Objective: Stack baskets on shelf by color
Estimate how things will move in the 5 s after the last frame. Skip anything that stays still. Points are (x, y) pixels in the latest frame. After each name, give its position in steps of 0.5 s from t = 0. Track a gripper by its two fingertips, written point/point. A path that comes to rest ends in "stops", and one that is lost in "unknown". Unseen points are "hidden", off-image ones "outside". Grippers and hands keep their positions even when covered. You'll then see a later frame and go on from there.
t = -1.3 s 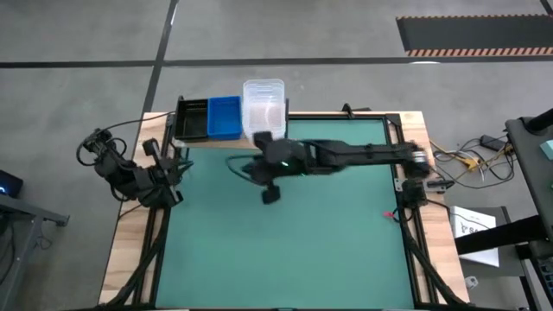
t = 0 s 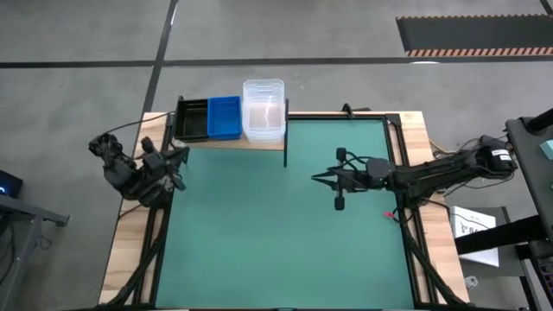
robot's left gripper: (190, 149)/(190, 149) (198, 161)/(198, 161) (212, 183)/(212, 183) stops
robot's right gripper: (311, 178)/(311, 178) (330, 177)/(330, 177) (338, 176)/(338, 176) (339, 172)/(339, 171) stops

